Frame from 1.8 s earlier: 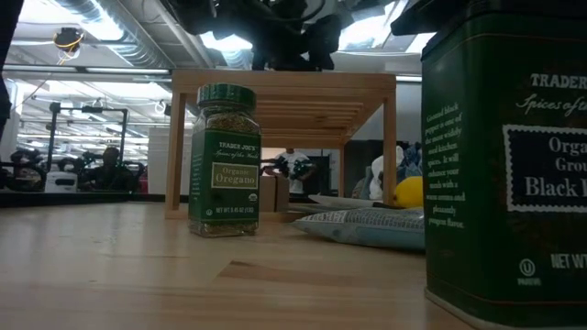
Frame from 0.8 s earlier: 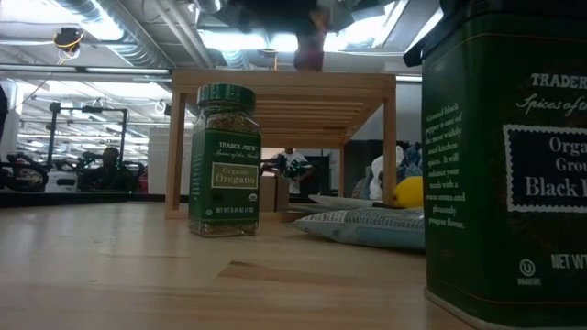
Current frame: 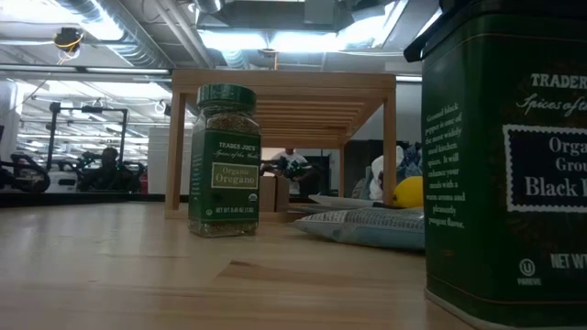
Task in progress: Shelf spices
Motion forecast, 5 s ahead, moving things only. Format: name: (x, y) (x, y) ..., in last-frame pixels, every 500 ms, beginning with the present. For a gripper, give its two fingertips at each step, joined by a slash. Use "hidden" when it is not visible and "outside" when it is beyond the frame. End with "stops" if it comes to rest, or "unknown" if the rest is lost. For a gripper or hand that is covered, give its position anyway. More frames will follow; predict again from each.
orange taco seasoning packet: hidden hidden (88, 58) (90, 108) (97, 150) (124, 154) (130, 153) stops
robot's left gripper: outside outside (107, 59)/(107, 58) (109, 125)/(109, 125) (112, 143)/(112, 143) (148, 164)/(149, 164) (151, 138)/(152, 138) (150, 128)/(151, 129) (146, 20)/(144, 6) (178, 19)/(184, 9) outside
robot's right gripper: (439, 35)/(408, 48) (439, 33)/(408, 47) (440, 34)/(408, 46) (441, 34)/(408, 46) (441, 34)/(408, 46) (450, 31)/(411, 46) (450, 31)/(412, 47) (450, 30)/(412, 47) (428, 8)/(404, 22) outside (386, 27)/(386, 35)

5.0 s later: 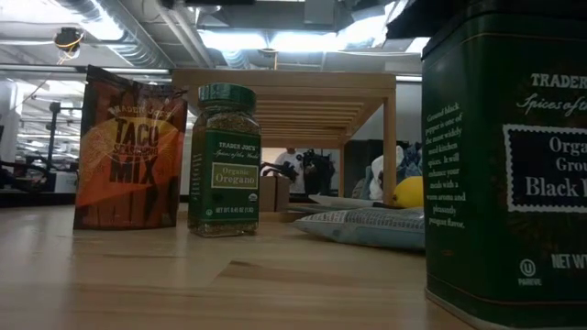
robot's left gripper: outside (298, 44)/(306, 39) (298, 57)/(306, 54) (297, 60)/(305, 57) (297, 64)/(305, 61) stops
robot's right gripper: (386, 27)/(386, 35) (374, 59)/(376, 66) (354, 84)/(354, 92) (344, 96)/(341, 105) (333, 95)/(333, 102) (330, 85)/(330, 92) (327, 77)/(327, 84) (327, 80)/(328, 86) (327, 81)/(329, 89) (321, 87)/(329, 90) (318, 78)/(321, 83)

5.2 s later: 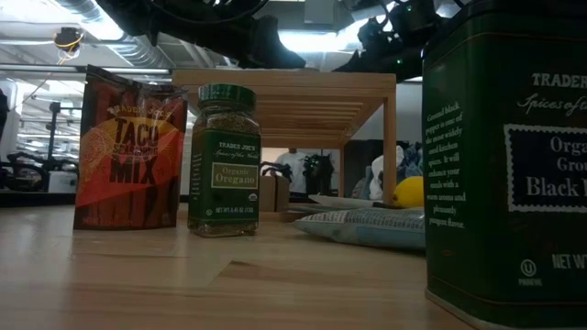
white spice jar: (308, 77) (304, 77) (300, 77) (296, 77) stops
robot's left gripper: (296, 64)/(303, 64) (296, 64)/(303, 64) (296, 64)/(303, 63) (296, 65)/(303, 65) (286, 75)/(294, 76) (284, 77)/(292, 78) (270, 61)/(279, 64) (261, 75)/(270, 78) (268, 80)/(277, 81) (272, 78)/(280, 78) (274, 77)/(281, 77)
robot's right gripper: (318, 76)/(320, 82) (317, 66)/(319, 72) (310, 65)/(313, 73) (303, 73)/(305, 82) (303, 70)/(304, 79) (303, 70)/(304, 79) (303, 76)/(306, 83) (303, 77)/(306, 85) (302, 72)/(304, 80) (301, 68)/(304, 76) (291, 71)/(294, 79)

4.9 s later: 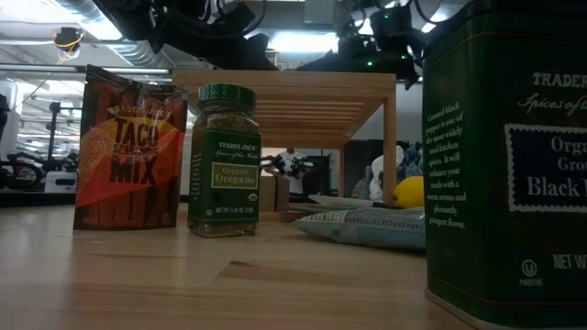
white spice jar: (292, 77) (292, 77) (292, 77) (308, 52) (335, 27) (351, 17) hidden hidden hidden hidden hidden
robot's left gripper: (274, 77)/(281, 76) (276, 78)/(283, 78) (276, 75)/(284, 74) (237, 50)/(244, 48) (186, 38)/(190, 33) (172, 52)/(175, 47) (167, 46)/(170, 39) (167, 47)/(172, 38) (174, 45)/(180, 36) (177, 51)/(183, 44) (178, 52)/(183, 44)
robot's right gripper: (295, 66)/(298, 74) (284, 74)/(287, 82) (283, 74)/(285, 81) (300, 48)/(299, 58) outside outside/(353, 9) outside/(444, 25) (571, 34)/(525, 78) outside/(527, 120) outside/(515, 136) outside/(505, 110)

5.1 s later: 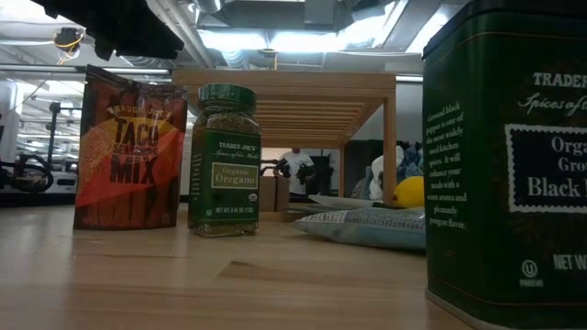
robot's left gripper: (178, 52)/(183, 44) (179, 53)/(183, 43) (178, 1)/outside outside outside outside outside outside (160, 34)/(144, 6) (153, 80)/(135, 60) outside
robot's right gripper: outside/(504, 86) outside outside outside outside outside outside outside/(381, 21) outside/(386, 34) stops

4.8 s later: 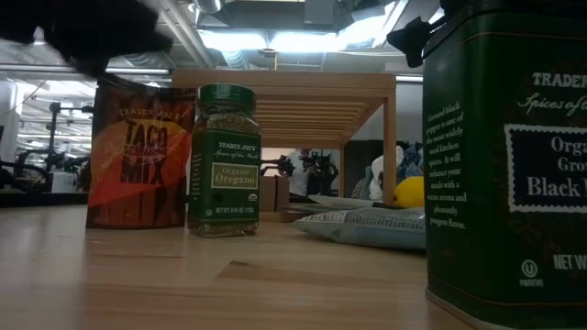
orange taco seasoning packet: (141, 154) (141, 154) (141, 154) (141, 154) (150, 157) (171, 125) (200, 70) (228, 15) (238, 32) (244, 60) (251, 65)
robot's left gripper: (169, 37)/(154, 12) outside (54, 23)/outside (105, 140)/(99, 132) (159, 172)/(163, 172) (170, 155)/(171, 155) (191, 12)/(192, 11) outside (250, 41)/(251, 40) (251, 85)/(251, 84) (261, 87)/(262, 85)

